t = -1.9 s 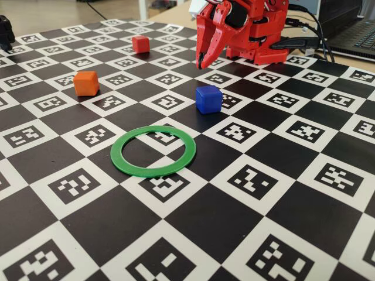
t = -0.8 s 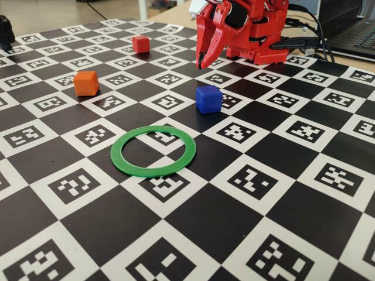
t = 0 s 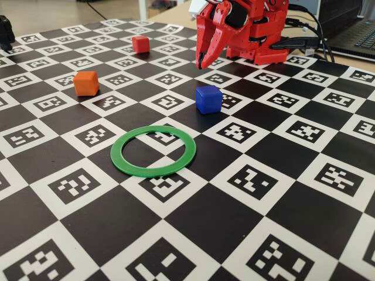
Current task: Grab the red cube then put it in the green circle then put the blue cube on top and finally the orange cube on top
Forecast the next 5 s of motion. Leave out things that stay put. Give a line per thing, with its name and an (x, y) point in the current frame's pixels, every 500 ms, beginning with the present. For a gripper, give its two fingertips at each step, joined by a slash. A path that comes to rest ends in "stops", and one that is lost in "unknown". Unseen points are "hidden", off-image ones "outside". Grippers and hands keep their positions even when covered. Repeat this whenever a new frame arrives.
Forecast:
red robot gripper: (203, 68)/(199, 69) (203, 68)/(199, 69) (203, 68)/(199, 69) (203, 68)/(199, 69) (203, 68)/(199, 67) (200, 46)/(197, 45) outside outside outside outside (121, 23)/(156, 23)

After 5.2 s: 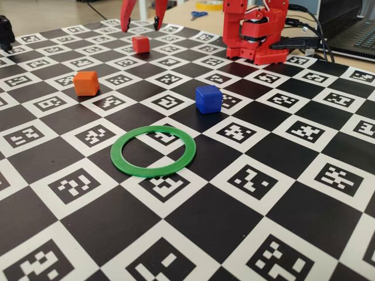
red cube: (141, 44) (141, 44) (141, 44) (141, 44) (143, 44) (146, 44) (140, 25) (139, 9) (145, 4) (153, 36) (162, 78)
red robot gripper: (125, 32)/(158, 30) (127, 40)/(158, 38) (122, 45)/(153, 43) (126, 49)/(152, 46) (133, 50)/(153, 47) (137, 51)/(156, 47) (130, 31)/(150, 28) (126, 16)/(150, 13) (128, 12)/(156, 9) (136, 47)/(165, 41) (146, 92)/(174, 81)

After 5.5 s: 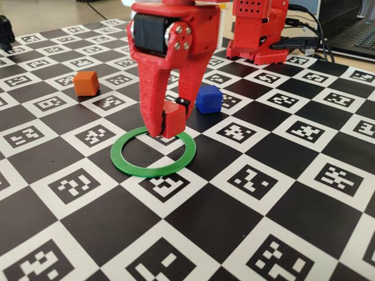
red cube: (172, 119) (161, 129) (152, 132) (152, 136) (150, 136) stops
red robot gripper: (155, 137)/(183, 121) (144, 147)/(173, 131) (137, 149)/(166, 134) (133, 155)/(167, 137) (117, 156)/(167, 136) (101, 142)/(164, 123) (89, 96)/(157, 88) (79, 14)/(151, 30) outside outside (177, 23)/(232, 25)

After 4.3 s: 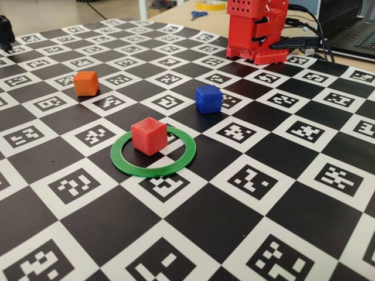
blue cube: (209, 100) (209, 100) (209, 100) (209, 100) (209, 100) (209, 100) (209, 100) (209, 100) (208, 100) (205, 91) (201, 82)
red robot gripper: outside (175, 15)/(230, 18) (183, 44)/(237, 43) (182, 78)/(235, 74) (177, 95)/(228, 91) (181, 107)/(228, 102) (182, 111)/(228, 106) (190, 113)/(226, 107) (192, 112)/(222, 107) (189, 104)/(219, 98) (186, 96)/(216, 88)

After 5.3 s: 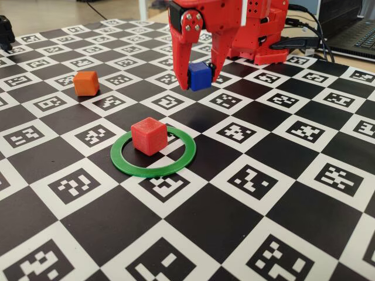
blue cube: (199, 76) (193, 53) (187, 30) (193, 19) (187, 29) (173, 53) (158, 77) (153, 102) (153, 108) (153, 108) (151, 111)
red robot gripper: (185, 90)/(214, 82) (179, 68)/(207, 59) (174, 46)/(200, 36) (187, 35)/(199, 26) (181, 46)/(193, 37) (161, 71)/(182, 61) (142, 96)/(171, 86) (135, 121)/(168, 109) (136, 127)/(168, 115) (136, 128)/(168, 115) (132, 129)/(168, 115)

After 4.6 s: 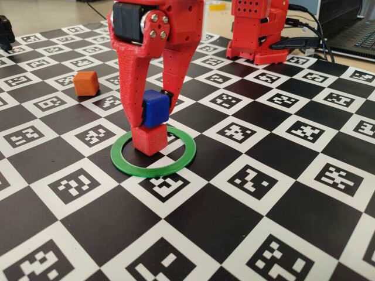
red robot gripper: (136, 128)/(168, 115) (131, 129)/(168, 115) (123, 127)/(167, 113) (108, 112)/(168, 100) (121, 96)/(178, 84) (75, 47)/(138, 53) (40, 12)/(106, 30) (44, 32)/(105, 45) (47, 51)/(104, 60) (51, 69)/(104, 75) (52, 79)/(103, 85)

